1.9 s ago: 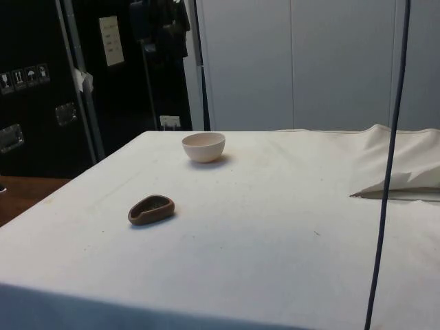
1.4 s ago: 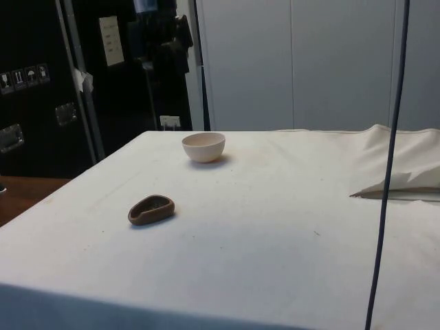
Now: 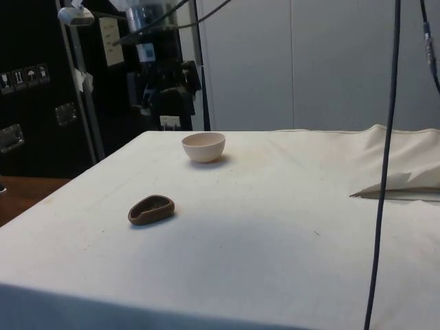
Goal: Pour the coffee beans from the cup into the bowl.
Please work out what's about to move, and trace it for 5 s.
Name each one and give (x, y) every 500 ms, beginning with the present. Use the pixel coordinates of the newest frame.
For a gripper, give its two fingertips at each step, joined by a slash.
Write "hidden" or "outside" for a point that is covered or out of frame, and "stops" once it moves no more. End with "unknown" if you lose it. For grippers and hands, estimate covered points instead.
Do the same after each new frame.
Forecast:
black two-finger gripper: (155, 126)/(191, 114) (156, 139)/(193, 126) (156, 153)/(193, 137) (156, 166)/(192, 148) (158, 180)/(192, 159) (160, 194)/(192, 170) (159, 200)/(191, 176) (157, 202)/(189, 179) (154, 204)/(188, 182) stops

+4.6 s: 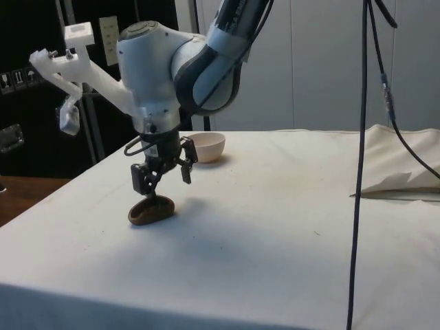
brown oval cup: (151, 210) (151, 210) (151, 210) (151, 210) (153, 208) (158, 205) (157, 192) (155, 179) (157, 163) (161, 147) (164, 130)
black two-finger gripper: (155, 204)/(188, 183) (155, 206)/(188, 185) (157, 203)/(190, 183) (158, 204)/(189, 186) (163, 203)/(183, 191) (171, 201)/(176, 198) (170, 188)/(175, 185) (169, 175)/(173, 172) (171, 160)/(176, 157) (174, 143)/(179, 141) (177, 127)/(182, 125)

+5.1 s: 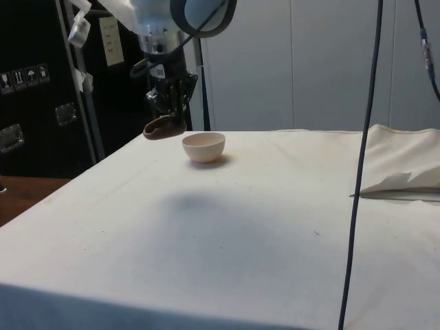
brown oval cup: (165, 127) (174, 116) (183, 106) (190, 102) (195, 102) (201, 102) (204, 99) (208, 96) stops
black two-finger gripper: (177, 124)/(182, 122) (186, 113)/(191, 111) (194, 102)/(198, 101) (200, 98)/(204, 97) (204, 98)/(208, 97) (208, 98)/(212, 97) (210, 94)/(214, 93) (212, 90)/(216, 90) stops

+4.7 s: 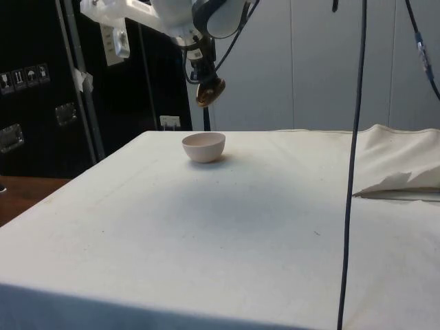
brown oval cup: (210, 91) (208, 95) (207, 98) (208, 99) (208, 96) (207, 93) (206, 91) (204, 90) (202, 90) (201, 87) (202, 84)
black two-finger gripper: (212, 85)/(217, 85) (210, 89)/(214, 88) (209, 91)/(213, 91) (210, 92)/(214, 91) (210, 89)/(214, 88) (209, 86)/(213, 86) (208, 85)/(212, 84) (206, 83)/(211, 82) (204, 82)/(208, 82) (203, 80)/(207, 79) (203, 76)/(207, 76)

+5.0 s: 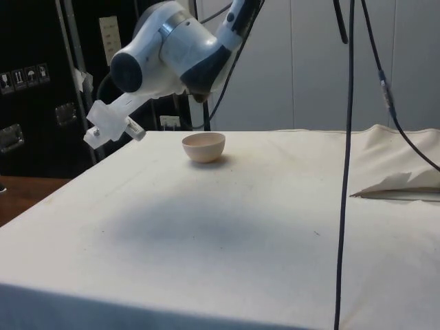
brown oval cup: (202, 84) (202, 82) (202, 81) (202, 79) (203, 76) (203, 72) (203, 69) (202, 66) stops
black two-finger gripper: (203, 76)/(207, 76) (202, 74)/(206, 73) (202, 72)/(206, 71) (201, 70)/(205, 69) (200, 67)/(204, 66) (200, 63)/(203, 61) (199, 60)/(202, 58) (197, 57)/(200, 55) (195, 56)/(198, 53) stops

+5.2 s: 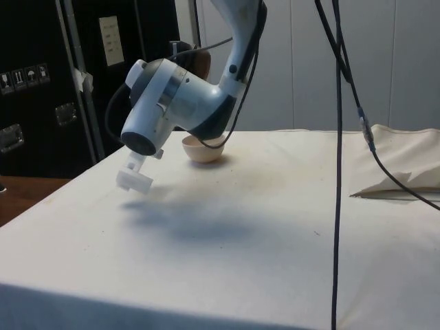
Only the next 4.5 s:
brown oval cup: (200, 65) (202, 69) (203, 74) (202, 78) (200, 83) (198, 87) (197, 90) (196, 93) (197, 97) (197, 100)
black two-finger gripper: (195, 56)/(198, 53) (197, 60)/(201, 58) (199, 65)/(203, 63) (199, 69)/(203, 68) (199, 74)/(203, 72) (198, 78)/(202, 77) (197, 82)/(201, 81) (197, 85)/(201, 85) (198, 89)/(202, 88) (199, 93)/(203, 92)

